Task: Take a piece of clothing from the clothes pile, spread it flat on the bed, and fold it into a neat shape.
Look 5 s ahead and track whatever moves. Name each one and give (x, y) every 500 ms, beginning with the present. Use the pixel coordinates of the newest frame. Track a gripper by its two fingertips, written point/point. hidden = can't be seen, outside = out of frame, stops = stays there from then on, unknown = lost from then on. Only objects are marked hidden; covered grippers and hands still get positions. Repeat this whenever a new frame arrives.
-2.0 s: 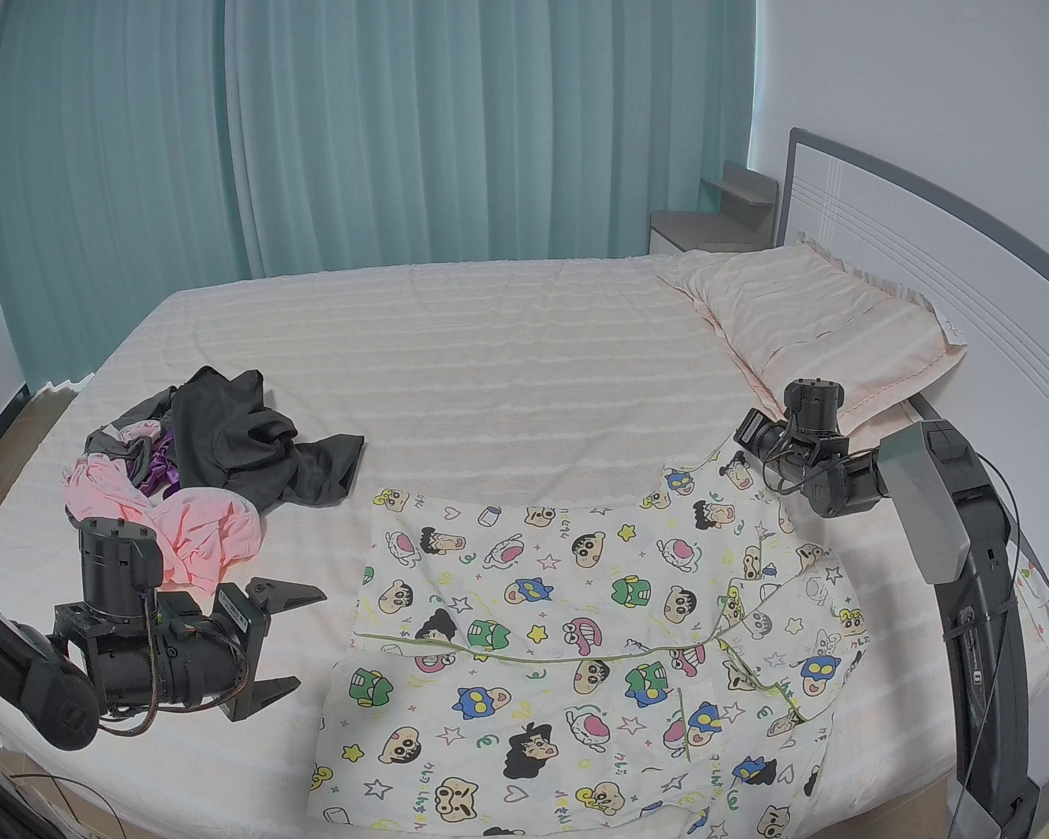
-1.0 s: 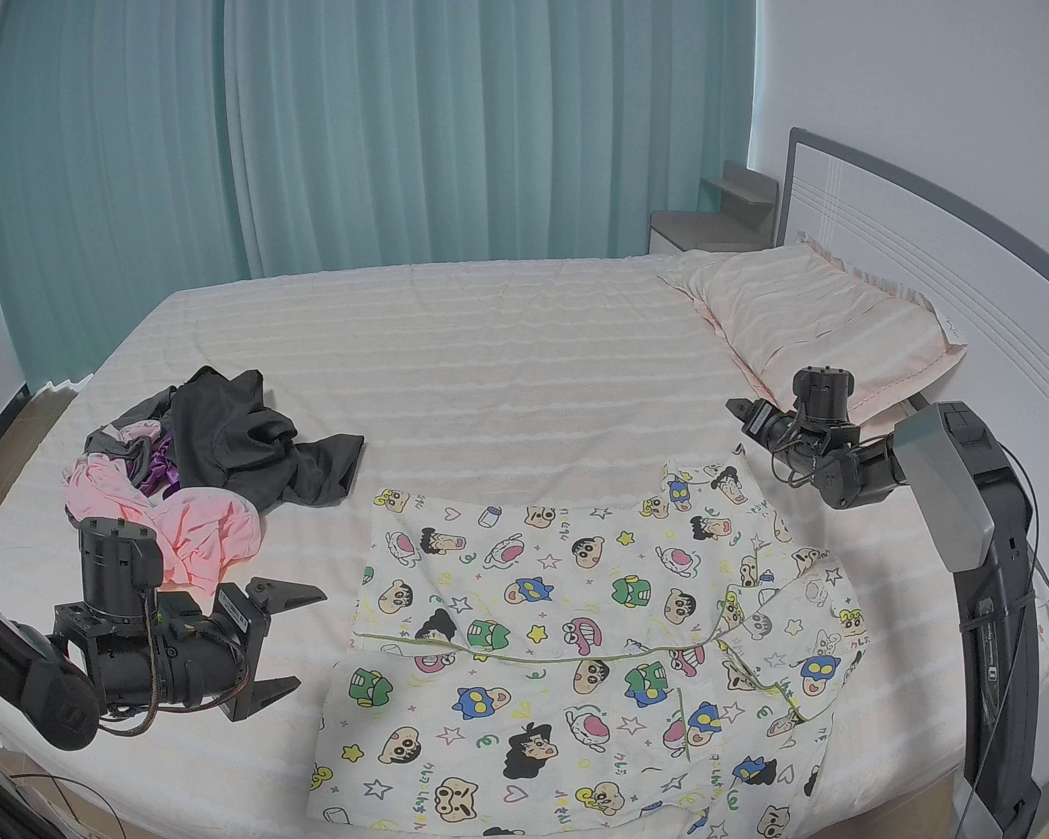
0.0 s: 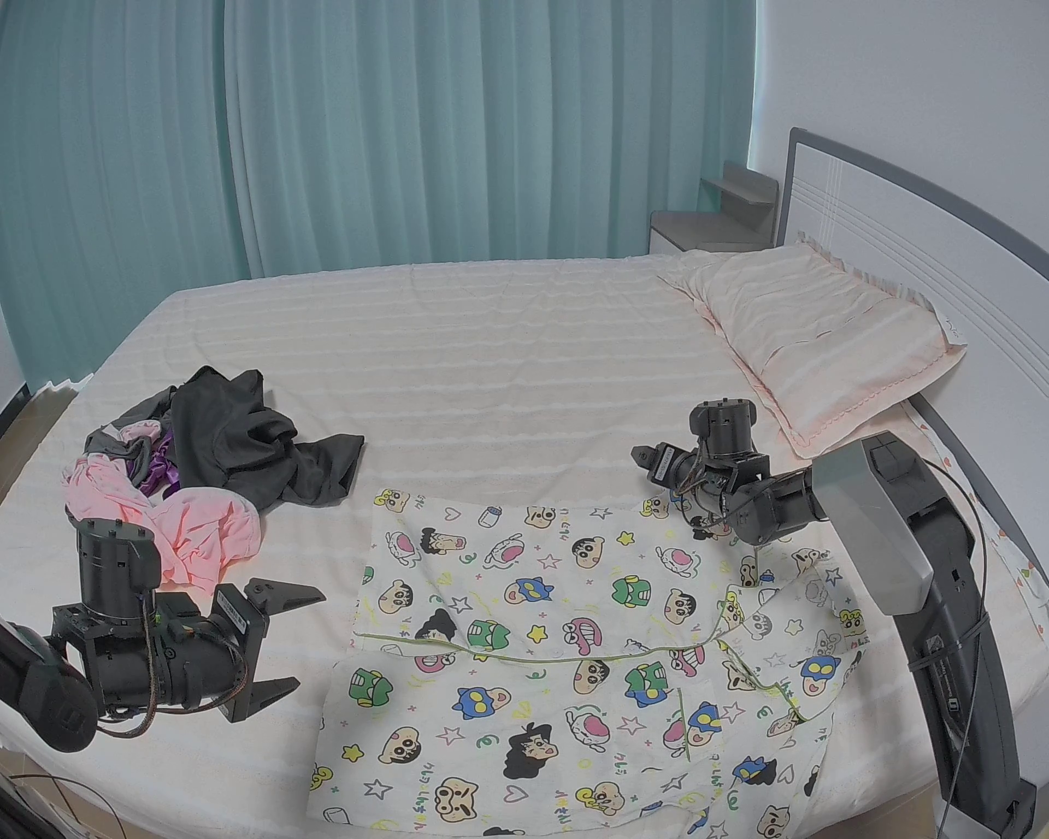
white cartoon-print pajama shirt: (590, 669) (590, 669) (590, 669) (590, 669) (590, 669) (590, 669) (590, 669) (590, 667) (590, 667) (587, 649) (583, 601)
robot's left gripper: (297, 679)/(321, 598) (297, 680)/(321, 598) (297, 680)/(321, 598) (297, 680)/(321, 598) (297, 680)/(321, 598) (297, 680)/(321, 598) (297, 680)/(321, 599) (297, 681)/(321, 599) (297, 681)/(321, 599) (299, 682)/(321, 599) (300, 701)/(323, 620)
robot's right gripper: (638, 452)/(694, 475) (639, 474)/(690, 490) (667, 472)/(670, 472) (668, 464)/(671, 465) (637, 462)/(695, 479) (661, 482)/(673, 485) (660, 467)/(663, 468) (648, 457)/(661, 460) (650, 451)/(710, 467) (709, 475)/(770, 493) (787, 540)/(840, 572)

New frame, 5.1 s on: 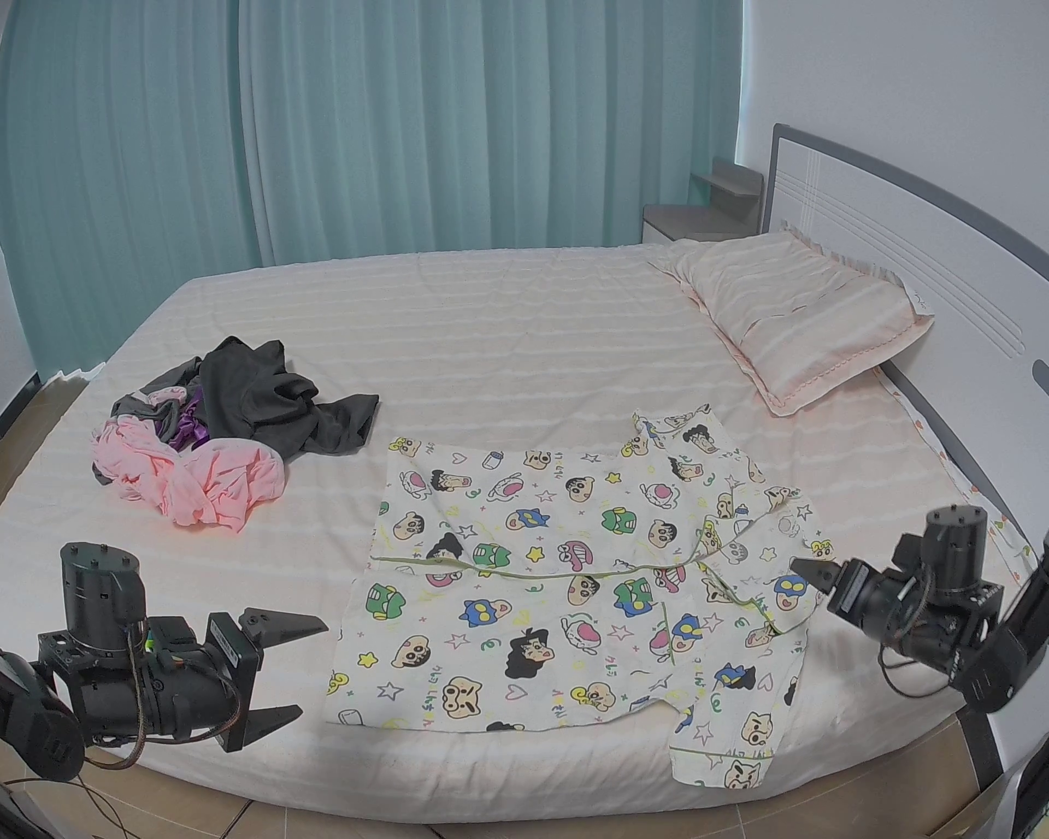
white cartoon-print pajama shirt: (582, 590) (582, 583) (582, 576) (582, 570) (582, 570) (568, 571) (559, 574) (559, 575) (559, 575) (564, 567) (567, 560)
robot's left gripper: (299, 707)/(323, 627) (299, 745)/(343, 684) (323, 738)/(373, 684) (327, 747)/(379, 694) (330, 748)/(382, 693) (332, 748)/(384, 694) (321, 749)/(374, 696) (331, 719)/(382, 666) (338, 702)/(384, 659) (333, 658)/(335, 657) (325, 615)/(327, 613)
robot's right gripper: (796, 563)/(846, 595) (804, 611)/(846, 647) (804, 614)/(842, 659) (804, 615)/(842, 659) (802, 616)/(841, 659) (801, 618)/(841, 661) (800, 619)/(840, 662) (798, 624)/(839, 666) (795, 625)/(836, 667) (798, 622)/(840, 663) (765, 620)/(817, 649)

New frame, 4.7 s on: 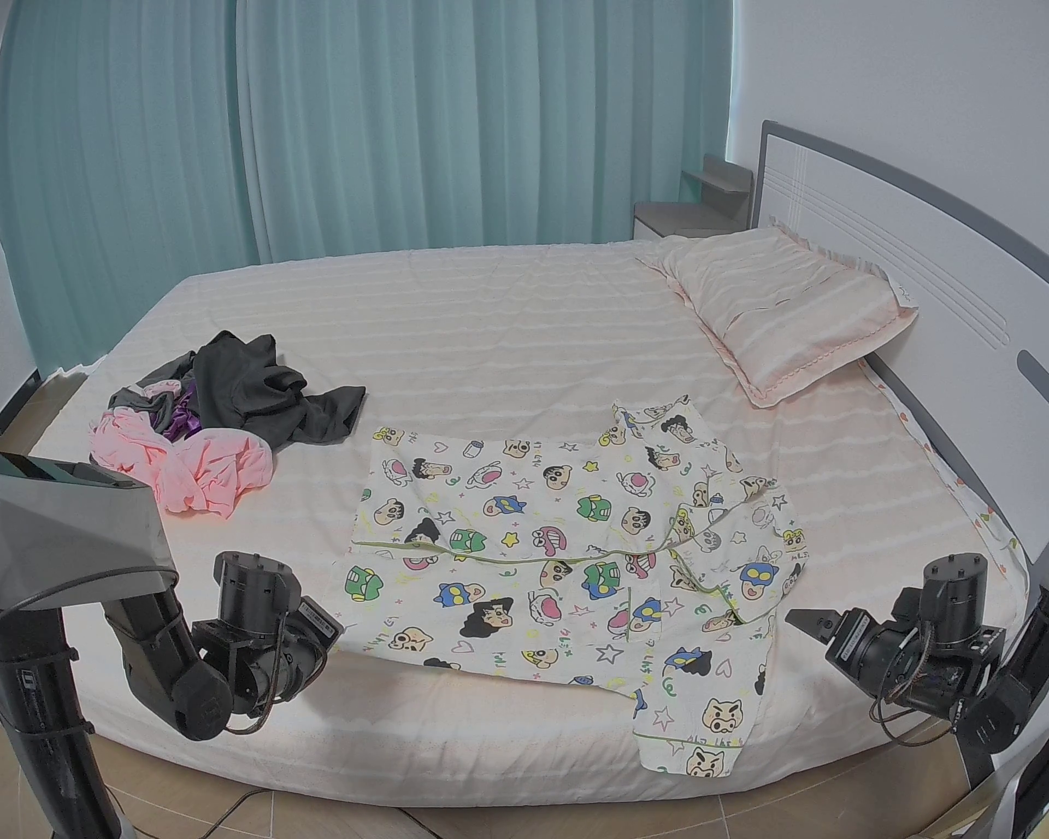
robot's left gripper: (326, 635)/(328, 633) (326, 611)/(327, 609) (328, 612)/(329, 610) (329, 615)/(330, 612) (333, 619)/(334, 617) (335, 620)/(337, 618) (335, 623)/(337, 621) (336, 623)/(338, 621) (336, 623)/(338, 620) (337, 625)/(339, 623) (343, 636)/(344, 634)
robot's right gripper: (791, 615)/(836, 655) (746, 637)/(803, 653) (721, 631)/(776, 642) (761, 599)/(763, 599) (752, 565)/(776, 572) (783, 586)/(832, 604) (763, 633)/(812, 646) (718, 673)/(769, 681) (723, 695)/(748, 698) (751, 695)/(753, 695) (782, 693)/(785, 694)

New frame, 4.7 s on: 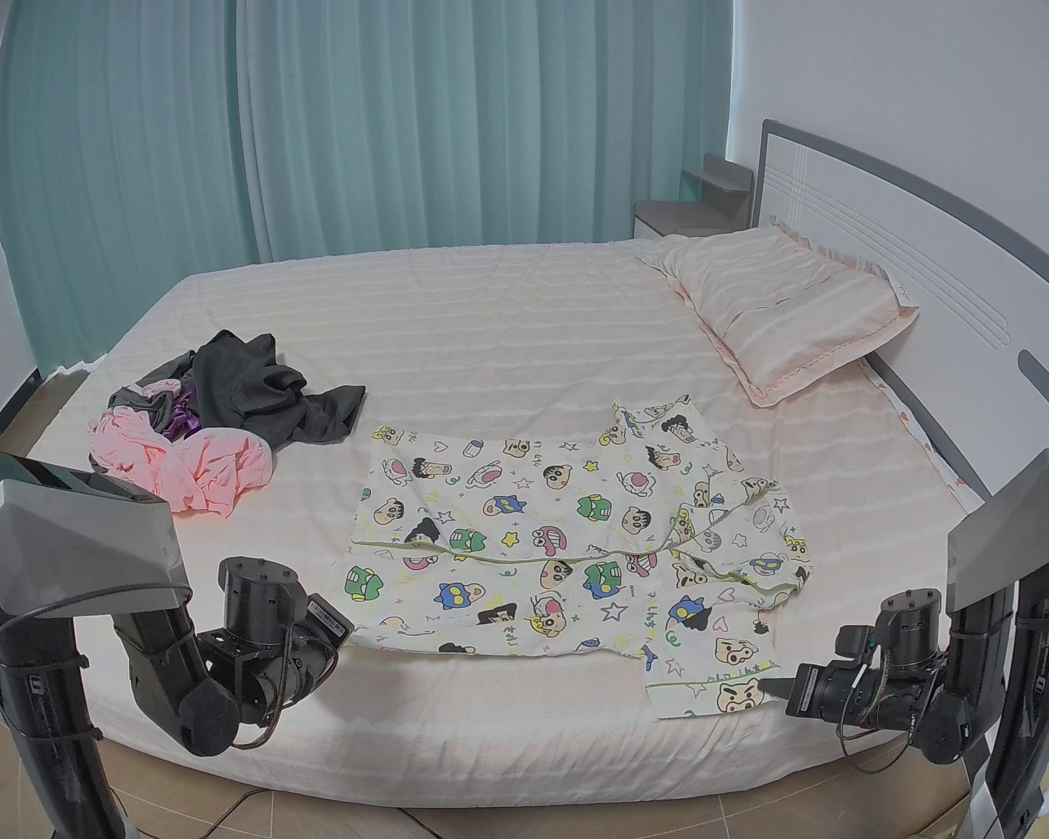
white cartoon-print pajama shirt: (572, 549) (570, 562) (569, 574) (567, 587) (566, 596) (564, 601) (563, 598) (563, 590) (567, 580) (566, 569) (565, 560)
robot's left gripper: (339, 627)/(340, 625) (345, 649)/(347, 647) (342, 692)/(344, 691) (345, 715)/(347, 714) (345, 731)/(348, 730) (336, 742)/(339, 741) (336, 707)/(339, 706) (335, 714)/(338, 713) (356, 653)/(359, 651) (366, 633)/(369, 631) (361, 605)/(363, 603)
robot's right gripper: (762, 683)/(765, 684) (797, 705)/(800, 706) (816, 711)/(819, 711) (823, 733)/(825, 732) (825, 741)/(827, 740) (826, 754)/(828, 753) (826, 707)/(828, 707) (819, 663)/(821, 664) (813, 628)/(816, 628) (803, 603)/(805, 604) (801, 564)/(804, 565)

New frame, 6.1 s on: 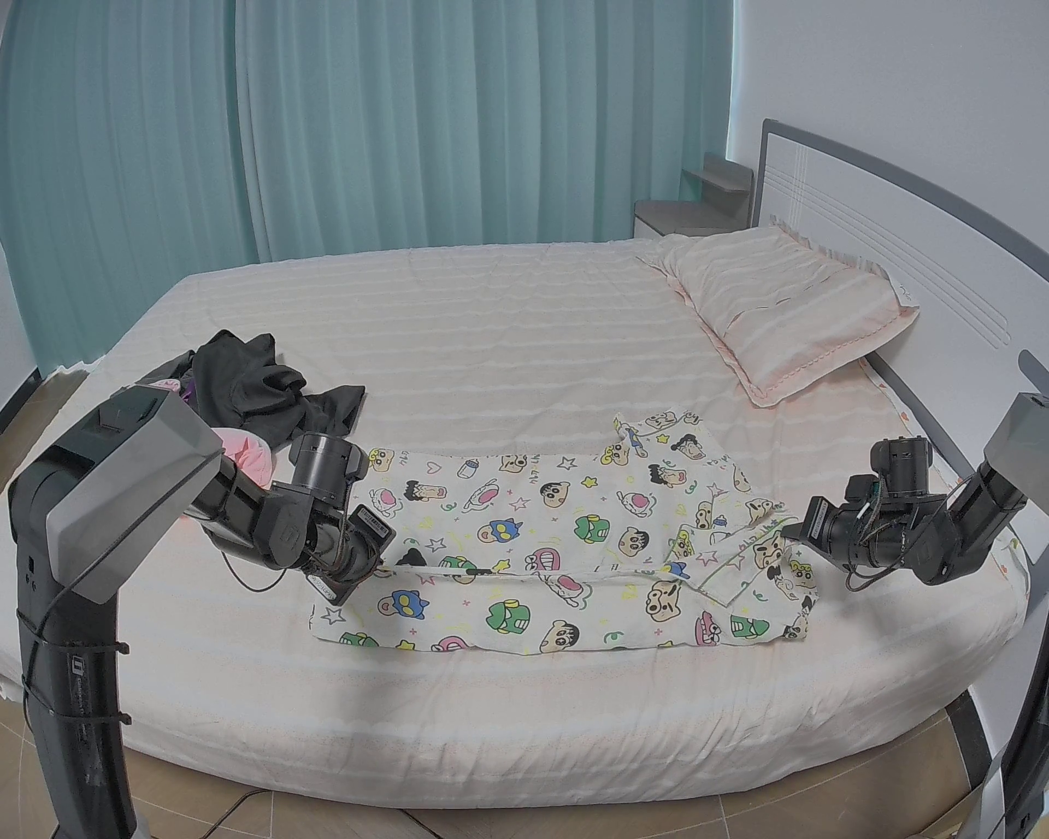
robot's left gripper: (377, 564)/(379, 562) (355, 588)/(398, 533) (318, 583)/(354, 514) (319, 626)/(345, 543) (335, 640)/(363, 558) (336, 644)/(364, 564) stops
robot's right gripper: (784, 532)/(786, 534) (772, 519)/(815, 556) (783, 500)/(815, 563) (740, 524)/(778, 582) (732, 535)/(772, 587) (743, 541)/(763, 566) (762, 567)/(764, 569) (770, 560)/(772, 562) (775, 577)/(778, 579) (775, 613)/(782, 619) (734, 584)/(795, 631)

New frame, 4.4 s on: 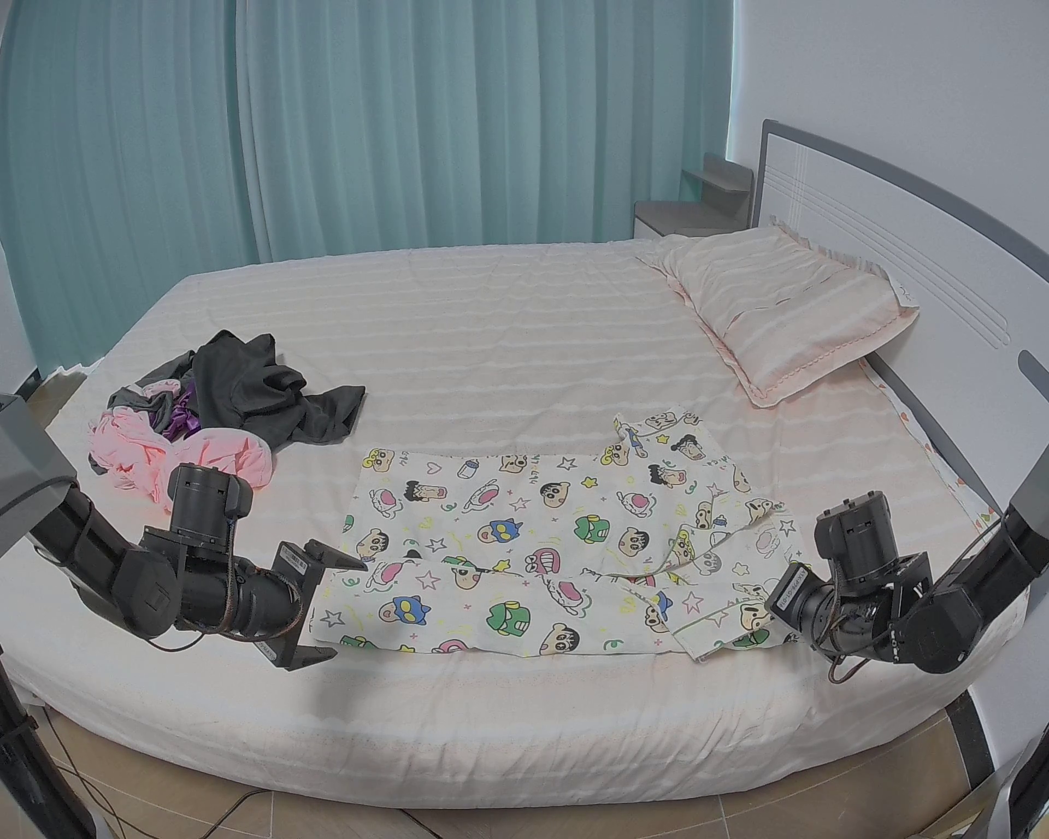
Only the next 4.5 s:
robot's right gripper: (778, 607)/(781, 609) (742, 590)/(802, 636) (648, 559)/(716, 605) (576, 580)/(648, 614) (577, 554)/(646, 587) (587, 526)/(654, 562) (690, 568)/(754, 611) (739, 599)/(783, 659) (719, 593)/(765, 650) (725, 576)/(770, 631)

